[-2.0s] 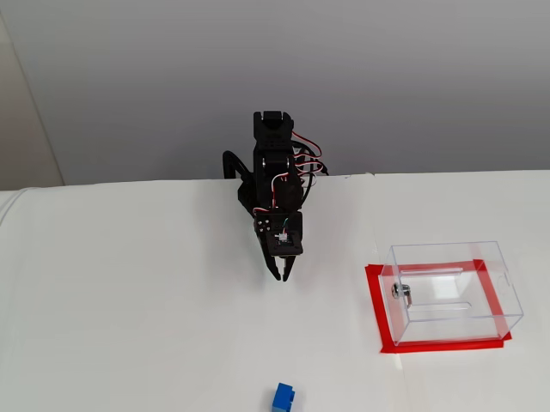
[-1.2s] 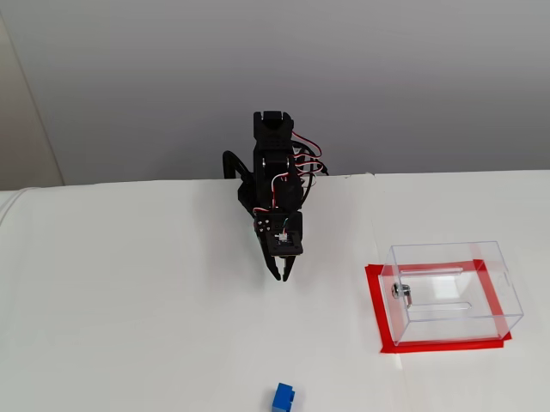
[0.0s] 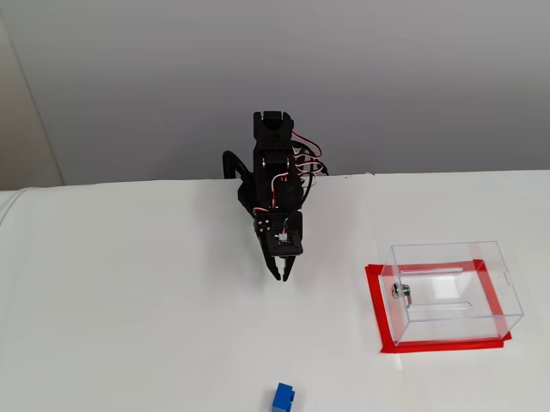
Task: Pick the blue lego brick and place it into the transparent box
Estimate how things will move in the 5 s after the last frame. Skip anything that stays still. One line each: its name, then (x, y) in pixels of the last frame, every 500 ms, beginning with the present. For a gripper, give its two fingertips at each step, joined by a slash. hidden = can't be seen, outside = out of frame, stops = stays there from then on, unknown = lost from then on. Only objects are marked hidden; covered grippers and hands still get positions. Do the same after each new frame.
gripper: (281, 277)/(281, 277) (281, 277)/(281, 277) (281, 277)/(281, 277) (281, 277)/(281, 277) (281, 277)/(281, 277) (281, 277)/(281, 277) (283, 277)/(282, 277) (286, 277)/(286, 277) (264, 276)/(264, 276) (295, 271)/(295, 271) (298, 284)/(298, 284)

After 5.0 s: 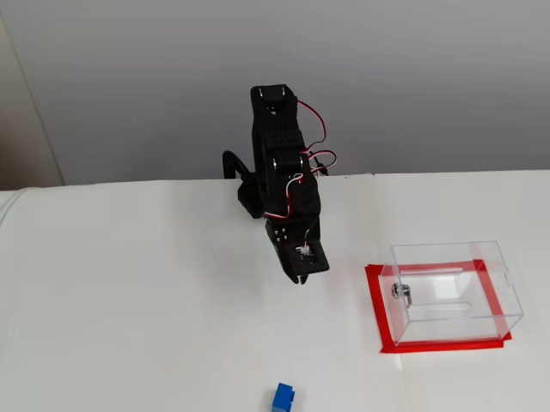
blue lego brick: (284, 398) (284, 398) (284, 398) (284, 398) (284, 398) (284, 398) (284, 398) hidden hidden hidden (306, 370)
gripper: (298, 284)/(298, 284) (301, 316)/(301, 316) (262, 325)/(262, 325) (272, 349)/(268, 348) (282, 374)/(255, 373) (291, 393)/(261, 393) (292, 399)/(263, 398) (294, 406)/(267, 405) (299, 405)/(290, 405) (306, 402)/(297, 402) (316, 372)/(306, 373)

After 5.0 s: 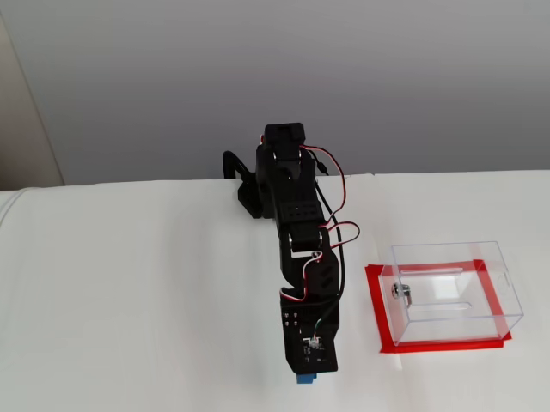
blue lego brick: (306, 370) (328, 323) (396, 280) (444, 258) (455, 263) (471, 295) (483, 321) (472, 324) (464, 325) stops
gripper: (316, 372)/(306, 373) (335, 328)/(325, 330) (403, 286)/(395, 290) (453, 260)/(448, 266) (463, 262)/(458, 269) (464, 262)/(456, 274) (464, 262)/(453, 278) (463, 261)/(461, 264) (455, 266)/(454, 266) (360, 275)/(360, 276) (296, 271)/(296, 271)

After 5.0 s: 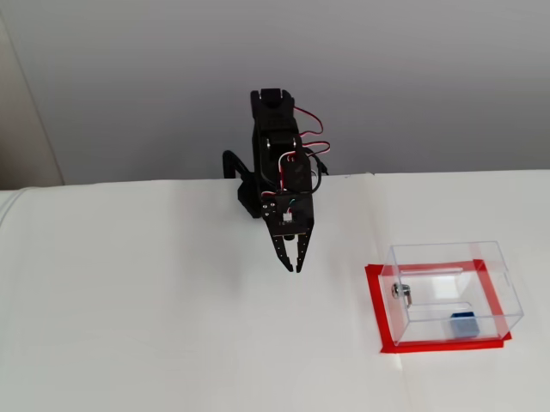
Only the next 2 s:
gripper: (296, 271)/(296, 271) (289, 277)/(288, 277) (286, 278)/(286, 278) stops

